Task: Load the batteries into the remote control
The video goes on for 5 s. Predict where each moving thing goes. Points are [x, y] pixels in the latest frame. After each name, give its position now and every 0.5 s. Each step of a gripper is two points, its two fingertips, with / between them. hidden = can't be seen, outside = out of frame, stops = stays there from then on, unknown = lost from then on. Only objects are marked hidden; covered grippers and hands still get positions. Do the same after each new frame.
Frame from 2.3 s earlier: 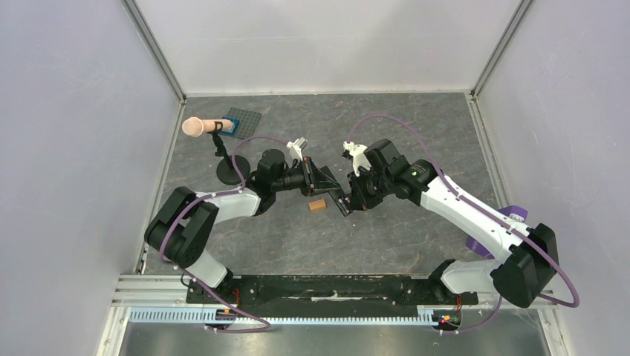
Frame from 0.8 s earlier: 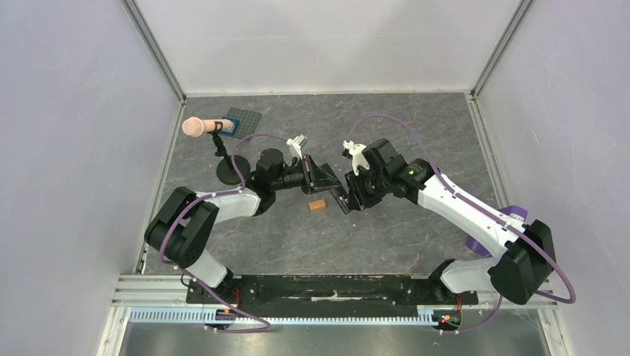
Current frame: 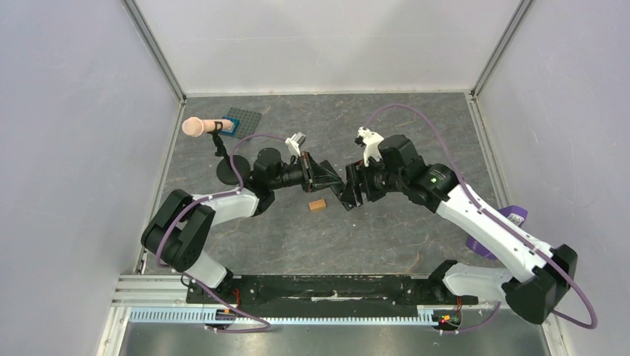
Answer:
black remote control: [338, 185] [337, 176] [337, 166] [337, 162] [337, 162] [337, 160] [336, 158] [335, 159] [335, 163] [330, 168] [321, 174]
robot's left gripper: [341, 180]/[341, 180] [340, 169]/[340, 169] [339, 160]/[339, 159] [338, 156]/[338, 155] [338, 156]/[338, 155] [338, 155]/[338, 154] [339, 152]/[339, 151] [340, 151]/[340, 150] [338, 158]/[339, 158] [337, 161]/[338, 161] [323, 168]/[324, 168]
robot's right gripper: [341, 198]/[358, 190] [347, 186]/[363, 182] [357, 170]/[366, 169] [362, 169]/[366, 169] [360, 169]/[364, 169] [359, 169]/[362, 169] [359, 170]/[360, 170] [358, 173]/[360, 173] [355, 180]/[365, 180] [356, 179]/[371, 176] [348, 179]/[363, 174]

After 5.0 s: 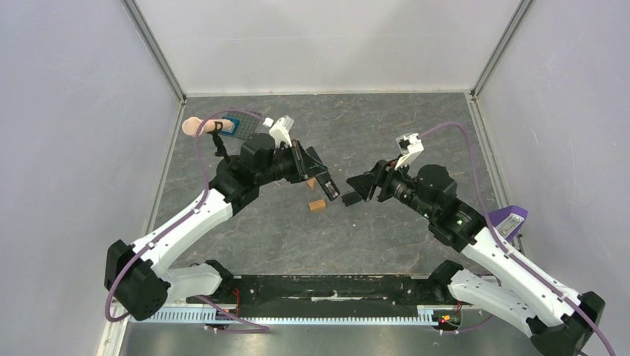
black remote control: [323, 174] [294, 176] [280, 174] [277, 173] [273, 171] [273, 172] [279, 176] [292, 180] [303, 180] [309, 181] [311, 182]
black battery cover: [351, 199] [351, 199] [351, 199] [351, 199] [351, 199] [352, 199] [351, 201] [344, 199] [333, 196] [328, 196] [325, 196]
robot's left gripper: [324, 168]/[325, 168] [293, 172]/[294, 172] [281, 169]/[282, 168] [277, 166]/[278, 166] [273, 165]/[274, 164] [273, 164]/[274, 164] [280, 173]/[281, 172] [295, 174]/[296, 174] [306, 175]/[307, 175] [312, 177]/[313, 177] [313, 177]/[314, 177]
robot's right gripper: [348, 178]/[363, 173] [342, 190]/[359, 182] [356, 206]/[359, 185] [355, 207]/[353, 188] [355, 204]/[353, 192] [355, 204]/[354, 195] [355, 211]/[355, 202] [346, 205]/[347, 196] [332, 199]/[336, 191] [325, 197]/[330, 189] [324, 200]/[329, 192]

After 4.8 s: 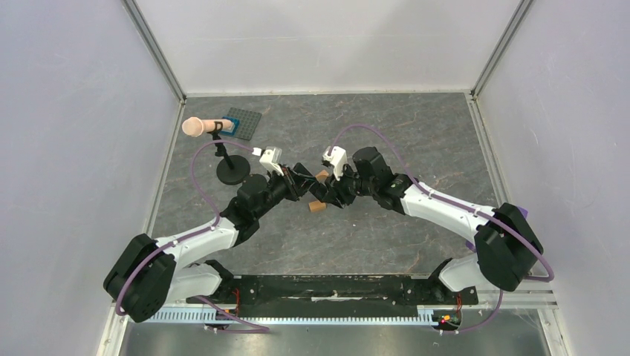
black remote control: [311, 182] [311, 182] [312, 184] [312, 185] [312, 186] [314, 188] [316, 187] [317, 185] [322, 179] [325, 174] [323, 171]
black battery cover: [326, 196] [325, 196] [323, 197] [322, 198] [322, 200] [323, 201] [326, 201] [327, 199] [334, 194] [338, 191] [337, 188]
robot's left gripper: [313, 177]/[314, 177] [313, 177]/[314, 177] [315, 179]/[316, 179] [315, 180]/[316, 180] [315, 183]/[316, 182] [318, 184]/[318, 184] [321, 183]/[322, 183] [323, 181]/[324, 181] [329, 174]/[329, 174] [329, 170]/[330, 170] [326, 164]/[326, 164]
robot's right gripper: [324, 199]/[329, 190] [324, 200]/[329, 192] [323, 201]/[327, 193] [322, 203]/[327, 195] [322, 205]/[327, 198] [322, 207]/[328, 199] [323, 205]/[329, 198] [325, 201]/[332, 195] [320, 193]/[332, 180] [342, 182]/[359, 165] [355, 189]/[368, 181]

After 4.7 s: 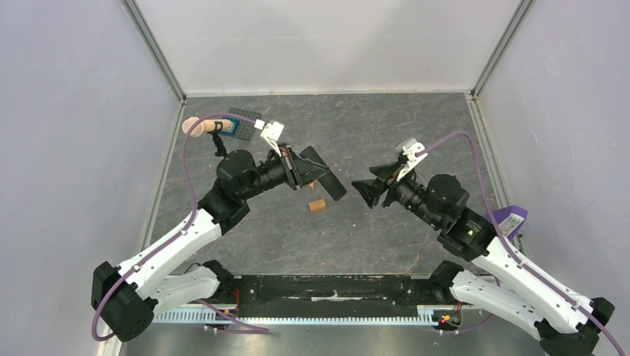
black remote control: [324, 173] [322, 169] [320, 165] [319, 174] [323, 194] [326, 194] [330, 182] hidden hidden hidden [388, 195]
black battery cover: [337, 191] [337, 186] [336, 181] [333, 193] [330, 214] [331, 214] [335, 202] hidden hidden hidden [396, 207]
robot's left gripper: [327, 167]/[328, 167] [325, 163]/[326, 163] [324, 159]/[324, 159] [324, 167]/[324, 167] [332, 193]/[332, 194] [333, 192]/[333, 194] [295, 161]/[311, 162] [264, 170]/[281, 166] [269, 174]/[285, 171] [264, 177]/[282, 173] [245, 183]/[265, 178]
robot's right gripper: [352, 180]/[368, 168] [348, 191]/[361, 183] [337, 192]/[349, 184] [341, 211]/[354, 186] [326, 215]/[329, 196] [324, 213]/[324, 210] [332, 195]/[334, 193] [390, 188]/[393, 187] [397, 200]/[401, 199] [378, 200]/[395, 197] [401, 173]/[434, 174]

